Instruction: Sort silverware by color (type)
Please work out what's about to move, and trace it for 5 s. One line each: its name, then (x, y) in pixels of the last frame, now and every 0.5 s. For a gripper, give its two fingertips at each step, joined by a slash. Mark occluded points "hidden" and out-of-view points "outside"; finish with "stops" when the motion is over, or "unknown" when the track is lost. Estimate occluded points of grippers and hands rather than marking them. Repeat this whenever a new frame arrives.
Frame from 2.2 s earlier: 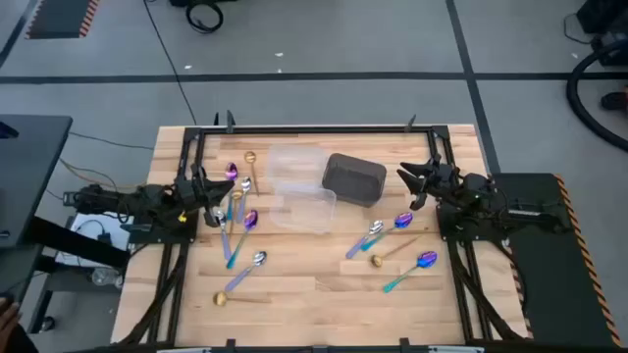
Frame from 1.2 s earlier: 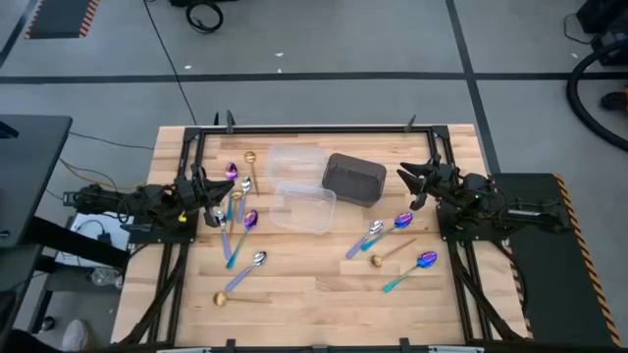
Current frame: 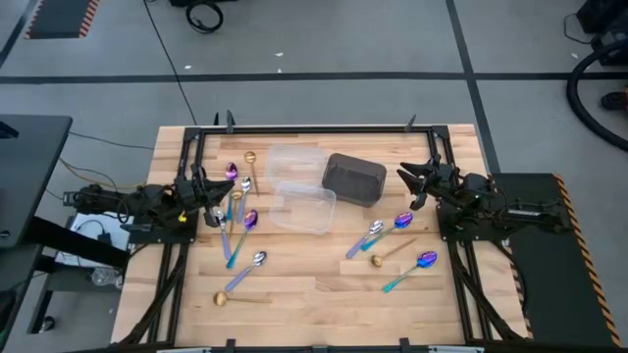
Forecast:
robot's left gripper: (234, 181)/(235, 184) (214, 167)/(216, 169) (216, 168)/(217, 170) (216, 168)/(217, 170) (243, 182)/(243, 184) (250, 188)/(252, 194) (252, 190)/(254, 198) (251, 188)/(253, 196) (249, 183)/(252, 191) stops
robot's right gripper: (397, 169)/(400, 163) (397, 169)/(400, 163) (400, 166)/(402, 160) (394, 176)/(395, 171) (382, 189)/(384, 184) (376, 205)/(378, 199) (375, 234)/(376, 227) (382, 252)/(382, 243) (388, 262)/(387, 251) (388, 259)/(388, 259) (378, 254)/(378, 254)

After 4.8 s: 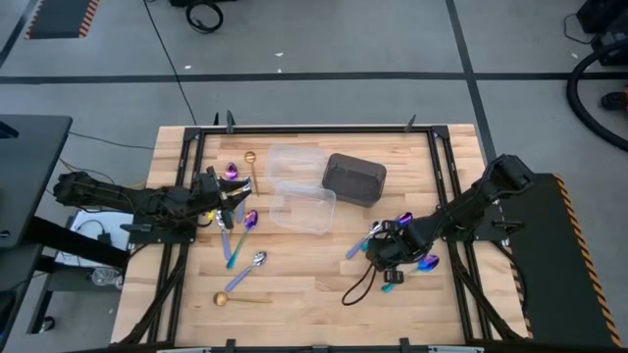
robot's left gripper: (249, 183)/(252, 191) (249, 183)/(252, 190) (250, 186)/(253, 193) (250, 186)/(253, 193) (250, 186)/(253, 193) (250, 186)/(253, 193) (250, 186)/(253, 193) (250, 186)/(253, 193) (250, 186)/(253, 193) (249, 182)/(252, 190) (255, 197)/(256, 202)
robot's right gripper: (383, 257)/(383, 257) (370, 246)/(370, 245) (353, 220)/(353, 220) (346, 194)/(346, 194) (345, 175)/(345, 175) (349, 168)/(349, 168) (349, 171)/(349, 171) (351, 172)/(351, 172) (347, 173)/(350, 170) (338, 174)/(341, 171) (328, 194)/(329, 189)

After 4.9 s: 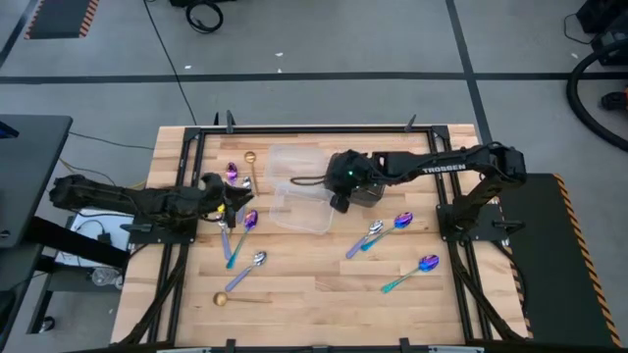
silver spoon with lavender handle: (365, 239) (365, 239) (365, 239) (365, 239) (365, 239) (365, 239) (365, 239) (365, 240) (365, 240) (351, 239) (336, 237)
robot's left gripper: (252, 192)/(255, 197) (255, 199)/(258, 204) (254, 202)/(258, 210) stops
robot's right gripper: (328, 189)/(329, 184) (327, 208)/(328, 203) (335, 224)/(336, 218) (352, 238)/(352, 228) (353, 243)/(352, 228) (365, 245)/(361, 234) (366, 244)/(361, 234) (369, 240)/(364, 233) (364, 239)/(363, 237) (361, 240)/(360, 238) (347, 247)/(346, 245)

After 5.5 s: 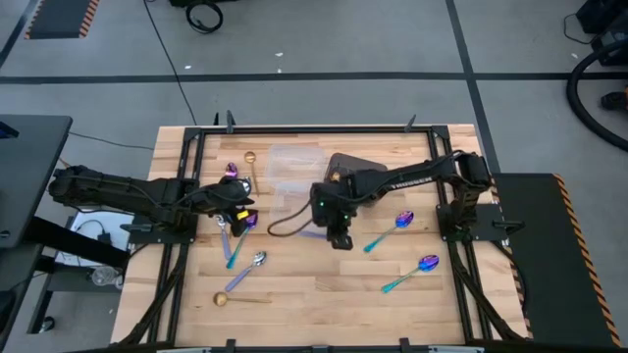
silver spoon with lavender handle: (322, 235) (309, 215) (302, 201) (305, 203) stops
robot's left gripper: (254, 202)/(258, 211) (254, 202)/(257, 212) (251, 197)/(255, 206) (253, 207)/(256, 217) (253, 209)/(257, 219) (253, 209)/(256, 219) (253, 212)/(256, 222) (241, 215)/(246, 223) (239, 222)/(243, 229) (239, 226)/(243, 233) (247, 239)/(251, 246)
robot's right gripper: (329, 241)/(328, 239) (313, 223)/(314, 221) (302, 204)/(303, 203) (305, 210)/(306, 208) (310, 212)/(311, 211) (308, 214)/(311, 209) (307, 210)/(310, 204) (307, 210)/(308, 202) (305, 221)/(306, 212) (312, 228)/(312, 219) (318, 228)/(319, 219)

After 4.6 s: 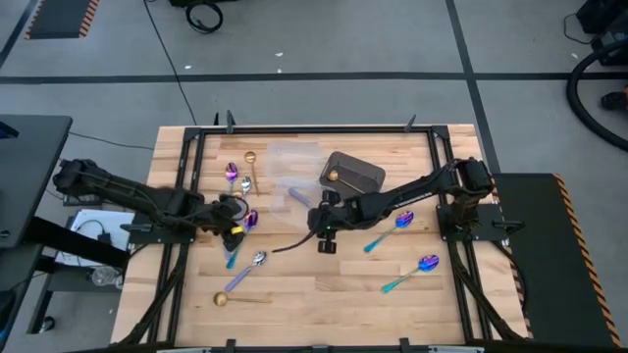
iridescent spoon with teal handle: (243, 236) (243, 236) (243, 236) (243, 236) (242, 236) (241, 236) (236, 230) (233, 225) hidden hidden hidden
robot's left gripper: (241, 229)/(246, 236) (246, 239)/(250, 247) (238, 238)/(243, 245) (240, 232)/(246, 238) (241, 229)/(246, 236) (242, 231)/(245, 234) (249, 230)/(249, 231) (240, 214)/(241, 215) (254, 182)/(254, 183) (270, 163)/(271, 164) (278, 157)/(279, 159)
robot's right gripper: (313, 229)/(314, 220) (322, 225)/(323, 216) (331, 218)/(334, 210) (328, 219)/(330, 211) (327, 220)/(329, 212) (327, 220)/(329, 213) (327, 220)/(329, 213) (327, 220)/(329, 213) (326, 220)/(329, 212) (325, 226)/(327, 218) (331, 232)/(333, 225)

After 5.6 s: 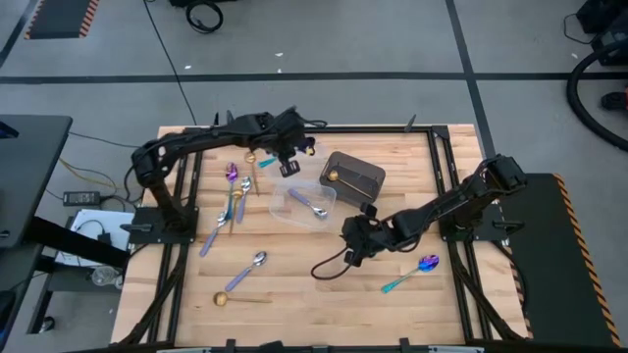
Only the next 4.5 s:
iridescent spoon with teal handle: (286, 153) (290, 153) (294, 158) (293, 163) stops
small black camera: (272, 349) (276, 338) (283, 337) (283, 338) (279, 338) (275, 343) (272, 349) hidden hidden hidden
robot's left gripper: (292, 151)/(293, 152) (295, 152)/(296, 153) (299, 156)/(299, 157) (298, 161)/(298, 162) (294, 164)/(294, 166) (293, 152)/(296, 160) (292, 159)/(295, 168) (289, 182)/(290, 192) (278, 193)/(279, 203) (256, 197)/(259, 206)

